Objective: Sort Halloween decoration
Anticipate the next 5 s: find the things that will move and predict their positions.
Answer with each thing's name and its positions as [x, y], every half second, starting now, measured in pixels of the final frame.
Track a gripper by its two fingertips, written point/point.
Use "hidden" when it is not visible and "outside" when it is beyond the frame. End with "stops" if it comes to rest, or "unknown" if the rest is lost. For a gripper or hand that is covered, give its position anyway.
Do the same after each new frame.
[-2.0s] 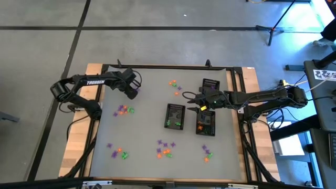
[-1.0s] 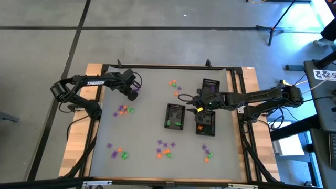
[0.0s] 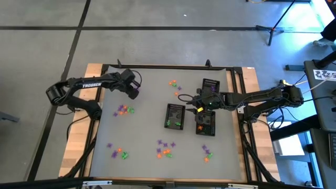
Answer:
robot's left gripper: [129, 88]/[131, 89] [129, 87]/[132, 89] [130, 86]/[133, 88] [128, 87]/[131, 89] [126, 86]/[130, 87] [126, 88]/[129, 89] [127, 89]/[129, 90] [131, 87]/[131, 87] [165, 96]/[165, 97] [176, 112]/[176, 114] [173, 102]/[174, 106]

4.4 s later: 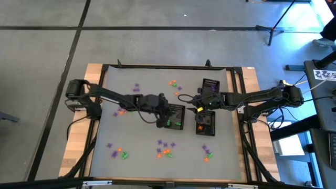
purple toy spider: [134, 90] hidden hidden hidden hidden hidden hidden hidden hidden [169, 109] [169, 109]
robot's left gripper: [175, 112]/[175, 113] [175, 104]/[176, 108] [152, 85]/[154, 88] [133, 84]/[136, 86] [133, 90]/[136, 92] [133, 91]/[135, 93] [135, 93]/[135, 93] [136, 92]/[136, 92] [161, 103]/[161, 103] [169, 111]/[169, 111] [169, 111]/[169, 111]
robot's right gripper: [187, 109]/[187, 103] [187, 109]/[188, 104] [187, 109]/[188, 104] [186, 108]/[187, 103] [186, 108]/[187, 103] [186, 108]/[187, 103] [186, 108]/[187, 103] [186, 108]/[187, 103] [181, 107]/[182, 102] [172, 111]/[172, 105] [172, 115]/[171, 110]

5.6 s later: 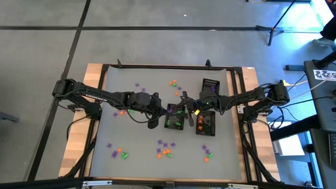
robot's left gripper: [169, 113]/[169, 113] [171, 113]/[171, 113] [171, 112]/[171, 112] [170, 112]/[170, 112] [170, 110]/[170, 110] [168, 104]/[169, 107] [164, 98]/[165, 101] [161, 94]/[163, 96] [154, 89]/[155, 91] [139, 85]/[142, 87] [134, 84]/[137, 85]
robot's right gripper: [172, 115]/[171, 110] [173, 117]/[172, 112] [172, 114]/[172, 113] [172, 112]/[172, 112] [176, 106]/[176, 106] [186, 99]/[186, 99] [202, 91]/[202, 91] [210, 88]/[211, 87] [208, 88]/[211, 85] [206, 86]/[209, 83] [206, 86]/[209, 83]

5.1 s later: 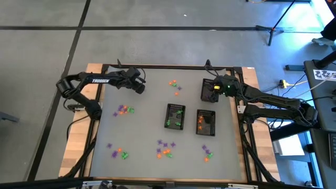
robot's left gripper: [134, 84]/[137, 85] [136, 85]/[138, 86] [138, 85]/[138, 85] [150, 84]/[150, 84] [160, 89]/[160, 89] [162, 90]/[162, 90] [162, 90]/[162, 90] [163, 91]/[163, 91] [163, 91]/[163, 91] [159, 90]/[161, 92] [159, 89]/[161, 91]
robot's right gripper: [206, 86]/[209, 83] [205, 86]/[208, 83] [205, 86]/[208, 83] [202, 87]/[205, 84] [186, 92]/[187, 88] [170, 93]/[171, 89] [165, 93]/[166, 89] [165, 91]/[165, 89] [165, 91]/[165, 91] [177, 88]/[177, 88] [202, 87]/[202, 87]

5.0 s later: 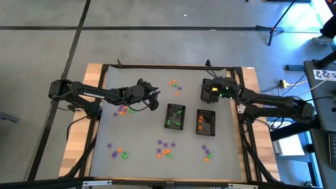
robot's left gripper: [159, 89]/[161, 91] [158, 88]/[160, 90] [145, 82]/[147, 84] [142, 86]/[144, 88] [145, 87]/[147, 89] [148, 85]/[148, 85] [170, 88]/[170, 88] stops
robot's right gripper: [202, 87]/[202, 87] [205, 87]/[207, 84] [203, 86]/[206, 83] [203, 85]/[206, 82] [203, 85]/[206, 82] [203, 85]/[206, 82] [197, 89]/[198, 85] [183, 91]/[184, 87] [167, 95]/[168, 90] [167, 95]/[167, 94] [167, 95]/[167, 95]

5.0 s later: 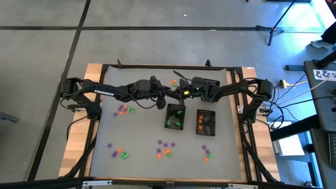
purple toy spider: hidden hidden hidden [214, 84] hidden hidden hidden [209, 92] stops
robot's left gripper: [171, 89]/[172, 91] [165, 80]/[168, 84] [160, 86]/[163, 90] [160, 84]/[163, 88] [160, 84]/[163, 88] [160, 84]/[163, 88] [160, 84]/[163, 88] [160, 84]/[163, 88] [160, 84]/[163, 88] [160, 84]/[163, 88] [161, 87]/[164, 91]
robot's right gripper: [167, 95]/[167, 95] [174, 91]/[174, 91] [198, 87]/[198, 87] [213, 85]/[213, 85] [210, 86]/[214, 83] [203, 86]/[206, 83] [188, 89]/[191, 84] [180, 91]/[182, 86] [179, 90]/[181, 88] [184, 87]/[184, 87] [195, 90]/[195, 90]

